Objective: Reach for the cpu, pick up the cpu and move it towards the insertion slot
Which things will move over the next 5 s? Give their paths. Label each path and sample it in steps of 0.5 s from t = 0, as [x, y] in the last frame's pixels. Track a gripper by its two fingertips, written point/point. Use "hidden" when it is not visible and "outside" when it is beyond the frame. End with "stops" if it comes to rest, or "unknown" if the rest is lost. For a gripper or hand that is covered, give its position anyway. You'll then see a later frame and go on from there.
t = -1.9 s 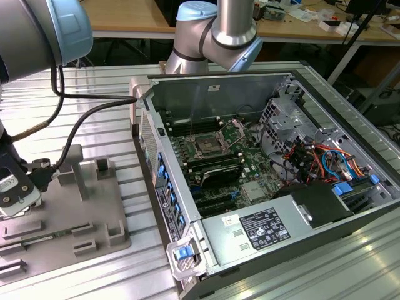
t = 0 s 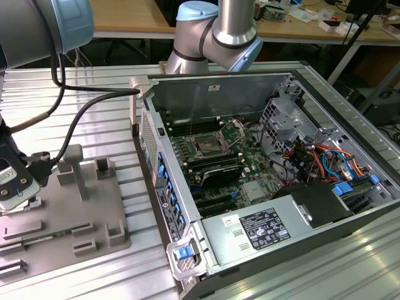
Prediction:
square silver CPU: [14, 203] [13, 201] [12, 199] [11, 198] [10, 196] [10, 196] [9, 195] [7, 192] [6, 190] [5, 188] [3, 186]
gripper: [33, 202]/[2, 209] [32, 200]/[1, 207] [32, 198]/outside [31, 197]/outside [31, 196]/outside [31, 196]/outside [31, 196]/outside [30, 193]/outside [28, 191]/outside [27, 189]/outside [26, 188]/outside

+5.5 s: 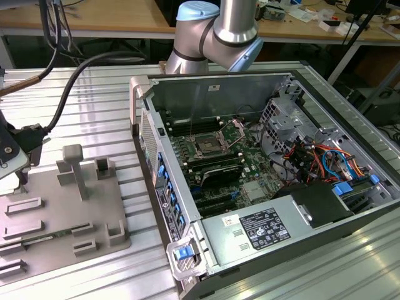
square silver CPU: [2, 184] [1, 181] [1, 178] [1, 175] [0, 172] [0, 168] [0, 164] [0, 160] hidden hidden hidden
gripper: [25, 186]/outside [22, 182]/outside [21, 180]/outside [19, 178]/outside [17, 175]/outside [15, 172]/outside [13, 170]/outside [11, 167]/outside [10, 165]/outside [7, 161]/outside [4, 157]/outside

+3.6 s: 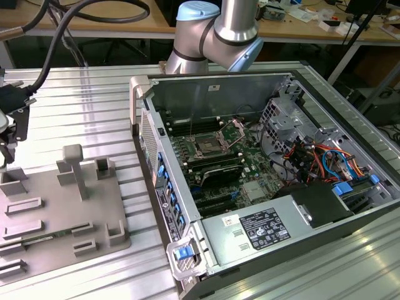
gripper: [11, 167]/outside [9, 164]/outside [7, 161]/outside [4, 156]/outside [1, 153]/outside outside outside outside outside outside [1, 139]/outside

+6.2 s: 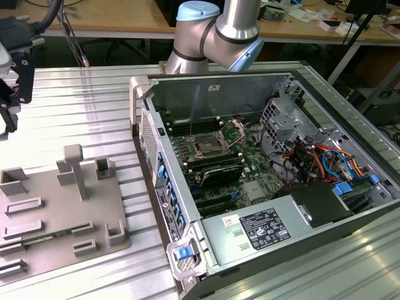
square silver CPU: [0, 127] [0, 127] [0, 127] [0, 126] [8, 125] [16, 125] [22, 124] [28, 124] [33, 123] [37, 122] [43, 122]
gripper: [11, 137]/outside [15, 137]/outside [21, 136]/outside [26, 135]/outside [33, 134]/outside [40, 134]/outside [45, 133]/[3, 138] [50, 132]/[9, 137] [54, 132]/[14, 137] [58, 131]/[18, 136] [63, 130]/[24, 135]

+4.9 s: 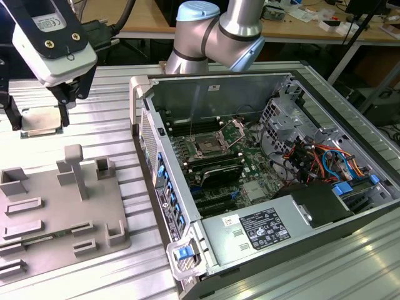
square silver CPU: [41, 122] [51, 121] [59, 120] [64, 120] [70, 119] [77, 118] [83, 118] [90, 117] [97, 116] [102, 116] [107, 115]
gripper: [62, 131]/[22, 136] [69, 130]/[30, 135] [78, 129]/[40, 133] [83, 128]/[45, 133] [88, 127]/[51, 132] [94, 126]/[58, 131] [100, 126]/[64, 130] [107, 125]/[72, 129] [112, 124]/[78, 128] [117, 124]/[83, 128] [121, 123]/[87, 127]

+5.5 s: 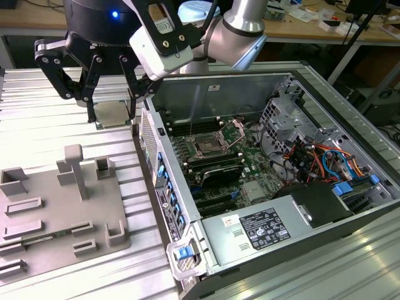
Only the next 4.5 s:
square silver CPU: [112, 115] [116, 115] [119, 114] [124, 114] [129, 113] [133, 113] [137, 112] [141, 112] [145, 111] [150, 111]
gripper: [125, 123]/[92, 127] [129, 122]/[96, 126] [132, 122]/[100, 126] [136, 121]/[104, 125] [140, 121]/[108, 125] [144, 120]/[113, 124] [149, 120]/[118, 123] [152, 119]/[122, 123] [156, 119]/[126, 122] [160, 118]/[130, 122]

